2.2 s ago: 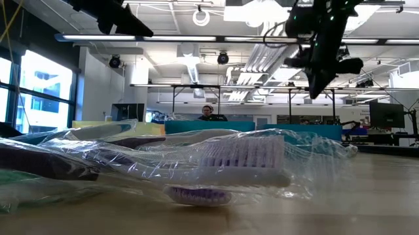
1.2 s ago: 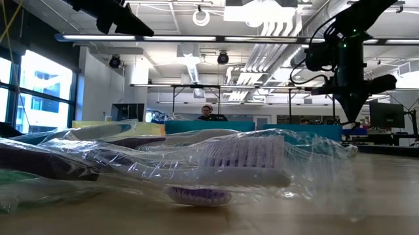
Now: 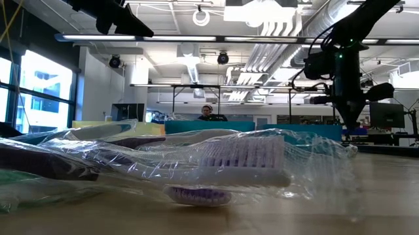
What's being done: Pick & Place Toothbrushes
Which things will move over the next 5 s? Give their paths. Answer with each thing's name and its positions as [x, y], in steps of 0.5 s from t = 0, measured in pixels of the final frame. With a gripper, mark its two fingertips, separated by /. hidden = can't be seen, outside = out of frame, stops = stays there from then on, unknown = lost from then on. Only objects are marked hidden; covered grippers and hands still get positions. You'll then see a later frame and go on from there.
green and white toothbrush in clear wrapper: [325, 149] [325, 149] [325, 149] [325, 149] [325, 149] [325, 149] [325, 149] [325, 149] [327, 149] [331, 149] [359, 152]
robot's right gripper: [354, 128]/[354, 128] [342, 129]/[351, 129] [348, 128]/[350, 127] [350, 138]/[350, 138] [350, 150]/[350, 150] [345, 135]/[345, 135] [354, 133]/[354, 133] [355, 141]/[355, 141] [355, 147]/[355, 147] [354, 152]/[354, 152] [364, 154]/[364, 154]

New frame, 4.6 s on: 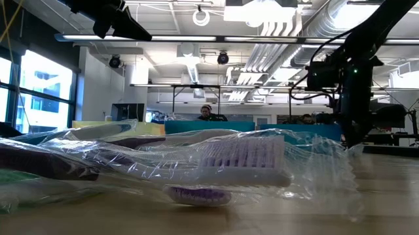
green and white toothbrush in clear wrapper: [331, 149] [363, 153] [373, 155] [381, 157] [388, 159] stops
robot's right gripper: [355, 152]/[355, 152] [364, 153]/[364, 153] [372, 155]/[372, 155] [351, 152]/[351, 152] [329, 131]/[329, 131] [325, 100]/[325, 100] [332, 97]/[332, 97] [333, 95]/[333, 95] [326, 93]/[329, 95] [324, 111]/[339, 114] [337, 140]/[352, 139]

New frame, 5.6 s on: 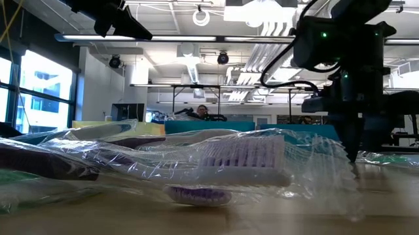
green and white toothbrush in clear wrapper: [388, 159] [390, 159] [388, 156] [355, 130] [301, 92] [263, 73] [228, 64] [224, 97] [226, 108] hidden hidden
robot's left gripper: [152, 37]/[152, 37] [152, 37]/[152, 37] [152, 37]/[152, 37] [152, 36]/[152, 36] [153, 30]/[153, 30] [152, 20]/[152, 20] stops
robot's right gripper: [351, 161]/[366, 160] [355, 162]/[362, 162] [357, 163]/[358, 163] [314, 127]/[314, 127] [263, 86]/[263, 86] [241, 53]/[241, 53] [221, 50]/[221, 50] [214, 85]/[214, 85] [217, 96]/[217, 96] [215, 108]/[216, 108] [216, 116]/[217, 116]

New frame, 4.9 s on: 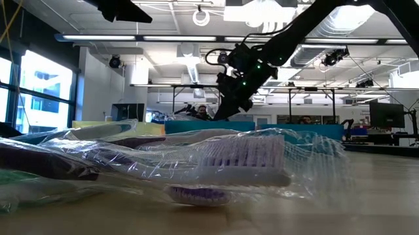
robot's left gripper: [152, 20]/[152, 20] [152, 20]/[152, 20] [152, 20]/[152, 20] [152, 19]/[152, 19] [153, 19]/[153, 19] [154, 18]/[154, 18] [153, 21]/[153, 21] [154, 19]/[154, 19] [154, 20]/[154, 20] [155, 19]/[155, 19] [155, 6]/[155, 6]
robot's right gripper: [217, 117]/[217, 117] [213, 114]/[217, 115] [207, 88]/[211, 90] [205, 54]/[209, 58] [202, 53]/[204, 54] [198, 47]/[198, 47] [206, 21]/[206, 21] [247, 11]/[247, 12] [275, 23]/[275, 23] [275, 19]/[275, 19] [275, 18]/[275, 18]

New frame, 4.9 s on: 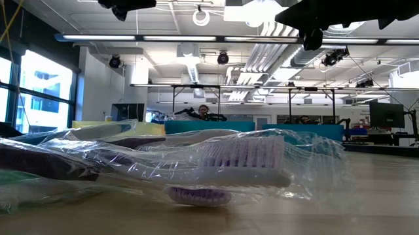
robot's left gripper: [156, 4]/[156, 4] [159, 4]/[159, 4] [163, 19]/[163, 19] [112, 52]/[112, 52] [77, 75]/[77, 75] [64, 85]/[66, 83] [24, 106]/[46, 103] [27, 125]/[55, 124] [19, 137]/[45, 141] [33, 153]/[61, 156] [55, 155]/[72, 154]
robot's right gripper: [275, 18]/[275, 18] [274, 23]/[274, 23] [274, 23]/[274, 23] [272, 31]/[272, 31] [268, 42]/[268, 42] [267, 41]/[267, 41] [267, 36]/[267, 36] [268, 35]/[268, 35] [269, 34]/[269, 34] [270, 34]/[270, 34] [273, 41]/[273, 41]

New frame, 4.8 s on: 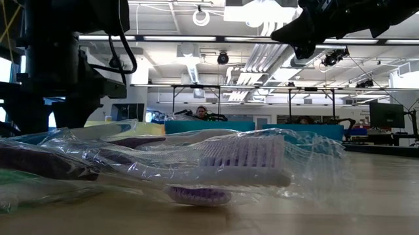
robot's left gripper: [42, 154]/[67, 155] [88, 151]/[96, 150] [81, 152]/[88, 151] [78, 153]/[85, 152] [64, 154]/[82, 152] [67, 122]/[83, 117] [91, 114]/[107, 109] [89, 116]/[106, 111] [82, 137]/[101, 134] [70, 140]/[89, 139] [70, 160]/[89, 160]
robot's right gripper: [271, 37]/[271, 37] [274, 41]/[274, 41] [274, 40]/[274, 40] [274, 40]/[274, 40] [274, 40]/[274, 40] [274, 41]/[273, 41] [274, 41]/[274, 41] [274, 41]/[274, 41] [275, 43]/[275, 44] stops

